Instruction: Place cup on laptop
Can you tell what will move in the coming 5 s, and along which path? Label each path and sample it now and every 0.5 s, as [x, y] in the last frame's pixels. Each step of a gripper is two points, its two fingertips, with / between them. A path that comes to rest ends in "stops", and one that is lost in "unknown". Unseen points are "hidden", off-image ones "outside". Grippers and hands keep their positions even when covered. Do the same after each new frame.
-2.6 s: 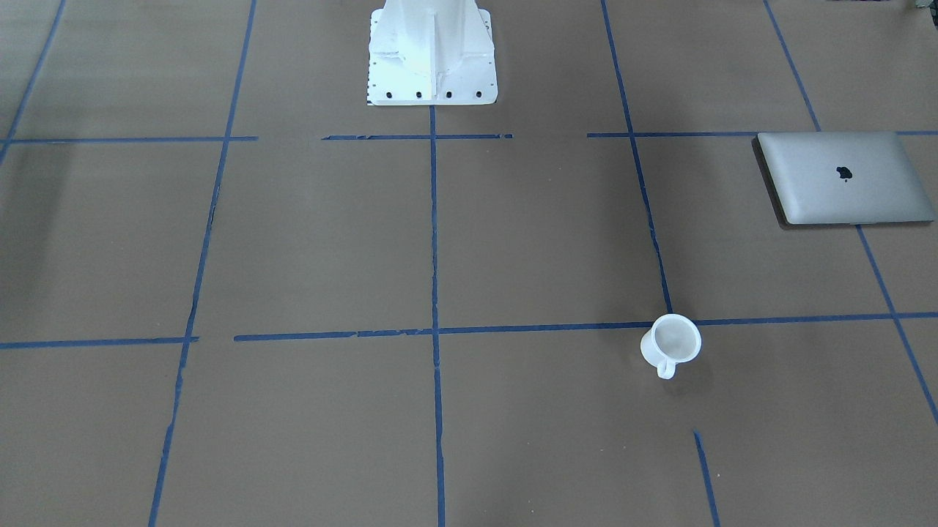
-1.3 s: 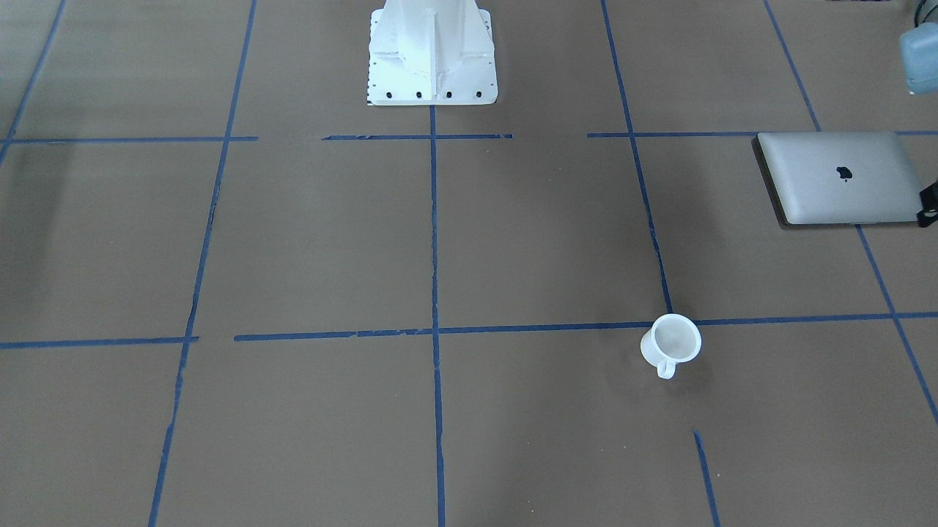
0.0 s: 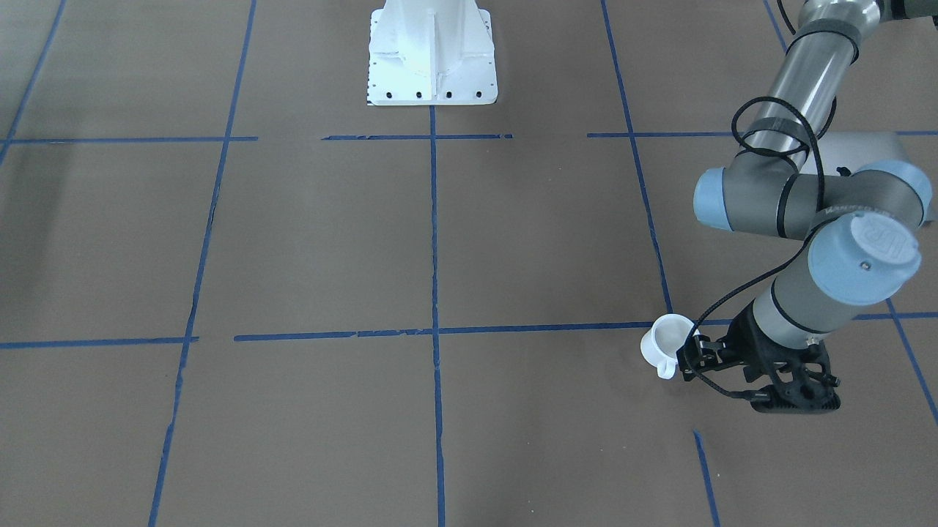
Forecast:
white cup with handle: [671, 344] [671, 344] [680, 338] [709, 317] [738, 296] [783, 249] [849, 168] [857, 164] stops
robot's left gripper: [742, 373]/[687, 372] [728, 391]/[672, 387] [694, 379]/[648, 374] [667, 373]/[657, 372] [713, 367]/[704, 366] [785, 282]/[777, 282] [848, 207]/[840, 207] [864, 192]/[856, 192] [864, 191]/[856, 191] [862, 192]/[853, 191] [883, 183]/[841, 179]

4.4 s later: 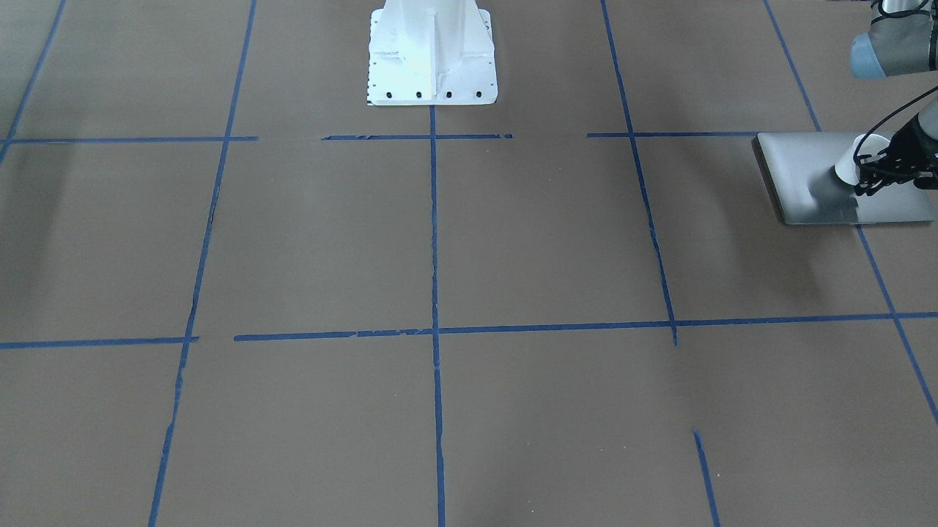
robot's left gripper: [863, 192]/[855, 192] [877, 185]/[839, 182] outside/[900, 153] outside outside outside outside outside stops

